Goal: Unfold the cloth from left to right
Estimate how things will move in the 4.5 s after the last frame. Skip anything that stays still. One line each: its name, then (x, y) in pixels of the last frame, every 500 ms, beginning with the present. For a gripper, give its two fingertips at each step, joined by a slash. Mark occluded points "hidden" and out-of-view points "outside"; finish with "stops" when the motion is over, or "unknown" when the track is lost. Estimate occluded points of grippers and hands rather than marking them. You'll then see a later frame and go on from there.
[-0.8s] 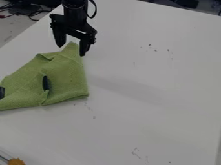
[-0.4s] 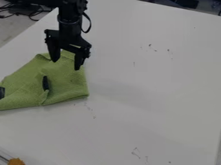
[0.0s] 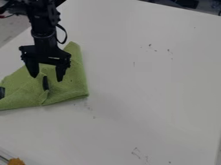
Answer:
green cloth: (50, 81) (50, 81) (50, 81) (49, 79) (48, 79) (51, 78) (55, 77) (58, 77) (61, 78) (67, 78)
black robot gripper: (35, 78)/(59, 81) (31, 82)/(56, 85) (37, 86)/(50, 87) (41, 88)/(45, 88) (44, 75)/(46, 75) (65, 60)/(68, 61) (95, 53)/(98, 54) (116, 57)/(119, 57) (124, 63)/(129, 64) (118, 62)/(137, 64)

